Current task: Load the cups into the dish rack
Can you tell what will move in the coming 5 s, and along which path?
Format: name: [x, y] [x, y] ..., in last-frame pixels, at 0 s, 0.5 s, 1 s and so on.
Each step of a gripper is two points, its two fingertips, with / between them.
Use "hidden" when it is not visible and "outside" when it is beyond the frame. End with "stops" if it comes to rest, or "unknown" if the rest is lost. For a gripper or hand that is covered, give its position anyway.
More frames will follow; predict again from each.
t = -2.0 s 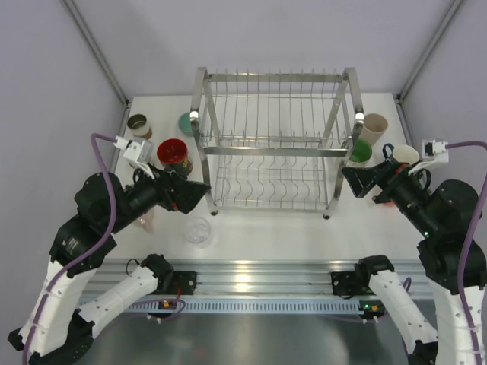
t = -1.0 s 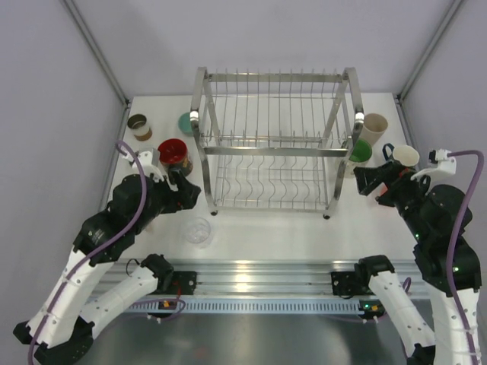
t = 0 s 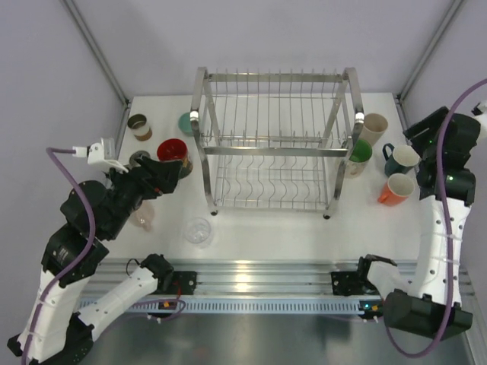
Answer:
orange mug: [396, 190] [396, 190] [395, 190] [395, 191] [391, 193] [396, 189] [404, 173] [425, 133] [440, 81] [417, 34] [360, 32]
robot's left gripper: [157, 165]/[181, 160] [173, 166]/[197, 168] [173, 170]/[198, 173] [172, 173]/[196, 177] [174, 173]/[198, 177] [175, 174]/[198, 177] [177, 175]/[199, 178] [173, 165]/[196, 170] [143, 170]/[165, 176] [134, 158]/[156, 163] [154, 128]/[170, 142]
robot's right gripper: [415, 126]/[430, 143] [401, 164]/[407, 174] [390, 173]/[397, 181] [381, 183]/[389, 191] [380, 188]/[382, 190] [384, 183]/[386, 186] [387, 173]/[390, 176] [417, 128]/[420, 131] [438, 72]/[442, 75] [412, 6]/[416, 9] [344, 16]/[347, 16]

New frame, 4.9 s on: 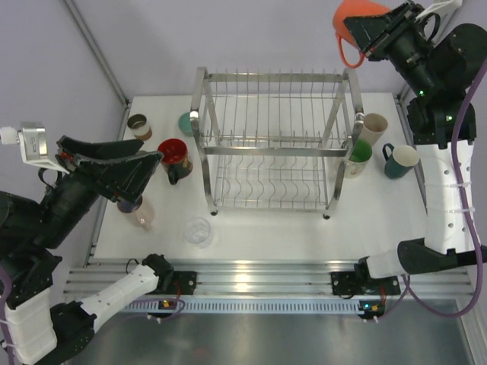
orange mug: [362, 26] [355, 50] [333, 70] [303, 85] [286, 94] [283, 99] [281, 96] [271, 81] [254, 60] [248, 73] [240, 81]
robot's left gripper: [142, 139]/[160, 150] [209, 104]/[221, 118] [261, 103]/[266, 116] [285, 115]/[288, 133] [293, 118]/[296, 127] [290, 128]/[291, 130] [289, 124]/[290, 126] [287, 119]/[289, 121] [257, 79]/[261, 79] [243, 100]/[247, 100] [235, 103]/[239, 104]
robot's right gripper: [346, 18]/[349, 19] [361, 19]/[361, 18] [319, 76]/[318, 74] [295, 82]/[294, 80] [277, 97]/[276, 94] [274, 103]/[273, 101] [275, 103]/[274, 98] [290, 110]/[292, 101] [308, 128]/[316, 120] [320, 129]/[332, 122] [302, 109]/[312, 107]

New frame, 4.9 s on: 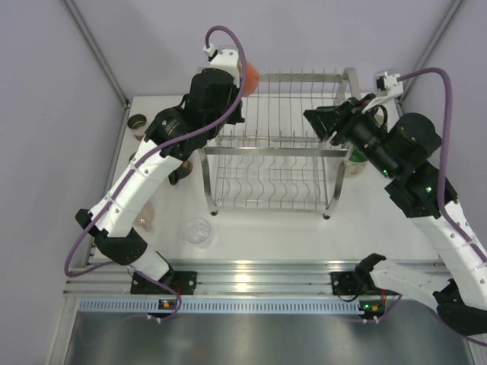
orange mug: [240, 80] [240, 85] [238, 88] [238, 93] [236, 94] [231, 91] [227, 90] stops
robot's left gripper: [235, 102]/[240, 103] [234, 109]/[238, 110] [232, 112]/[236, 113] [226, 109]/[235, 111] [222, 107]/[235, 109] [209, 94]/[238, 96] [186, 92]/[219, 92] [175, 97]/[208, 95] [177, 100]/[210, 99] [183, 101]/[216, 101] [151, 104]/[184, 98]
robot's right gripper: [306, 110]/[317, 108] [277, 89]/[285, 88] [261, 86]/[269, 85] [255, 84]/[262, 83] [251, 88]/[258, 87] [247, 90]/[253, 90] [243, 93]/[249, 92] [249, 94]/[255, 94] [246, 99]/[252, 99] [244, 100]/[249, 99] [254, 90]/[260, 89]

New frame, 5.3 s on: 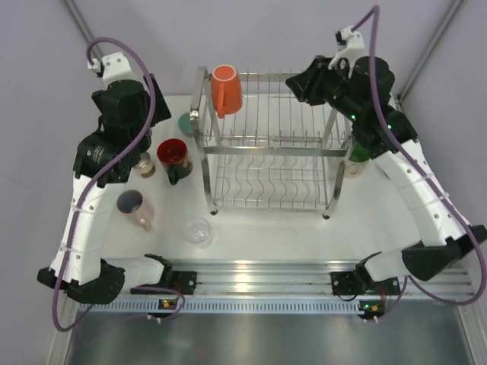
black skull mug with red interior: [175, 159] [175, 159] [175, 159] [175, 159] [173, 160] [170, 162] [169, 163] [168, 163] [166, 164] [164, 164] [162, 157]
robot's left gripper: [127, 110]/[157, 100] [140, 133]/[162, 125] [168, 145]/[184, 140] [176, 158]/[190, 154] [183, 159]/[189, 157] [183, 159]/[187, 158] [182, 159]/[184, 158] [177, 159]/[181, 158] [176, 163]/[182, 161] [177, 162]/[180, 161] [173, 153]/[176, 152]
robot's right gripper: [286, 81]/[294, 80] [327, 101]/[335, 98] [340, 114]/[350, 109] [340, 116]/[349, 111] stops

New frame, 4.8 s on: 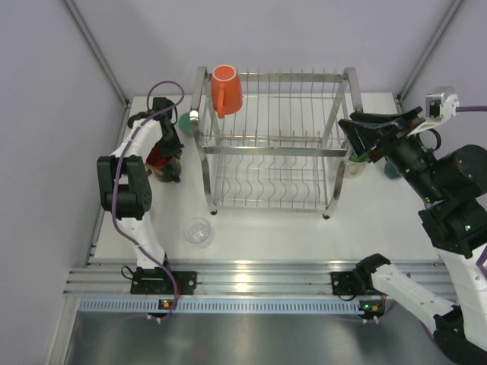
black skull mug with red interior: [164, 163] [160, 150] [145, 126] [131, 96] [138, 60] [145, 43] [161, 45] [192, 46] [210, 46] [219, 48] [232, 49]
robot's left gripper: [175, 160]/[178, 159] [171, 146]/[174, 145] [151, 118]/[154, 116] [138, 83]/[141, 81] [140, 47]/[143, 46] [146, 35]/[147, 35] [158, 44]/[158, 45] [202, 44]/[201, 44] [221, 43]/[221, 45] [228, 50]/[228, 52] [231, 51]/[231, 53]
robot's right gripper: [341, 118]/[351, 112] [341, 118]/[351, 112] [336, 118]/[346, 113] [326, 115]/[335, 108] [291, 105]/[298, 91] [248, 98]/[251, 85] [207, 98]/[213, 89] [196, 91]/[203, 84] [199, 91]/[203, 89] [211, 93]/[213, 91] [215, 90]/[215, 89]

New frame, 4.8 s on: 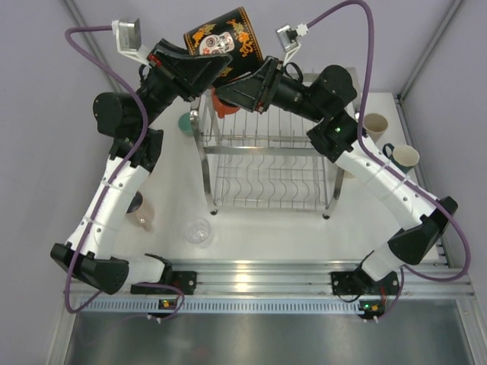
black skull mug with red interior: [224, 49] [241, 50] [257, 51] [277, 45] [287, 55] [291, 64] [279, 71] [277, 80] [273, 84] [270, 87] [265, 90]
robot's left gripper: [229, 52]/[229, 54] [237, 57]/[237, 59] [250, 58]/[251, 65] [247, 54]/[250, 67] [222, 61]/[237, 69] [178, 87]/[206, 86] [164, 102]/[194, 97] stops
robot's right gripper: [214, 91]/[215, 90] [223, 93]/[223, 93] [245, 87]/[245, 88] [264, 77]/[264, 77] [274, 85]/[276, 86] [289, 94]/[293, 93] [280, 108]/[284, 107] [281, 110]/[284, 109] [280, 114]/[283, 112] [276, 115]/[281, 113] [272, 108]/[280, 104]

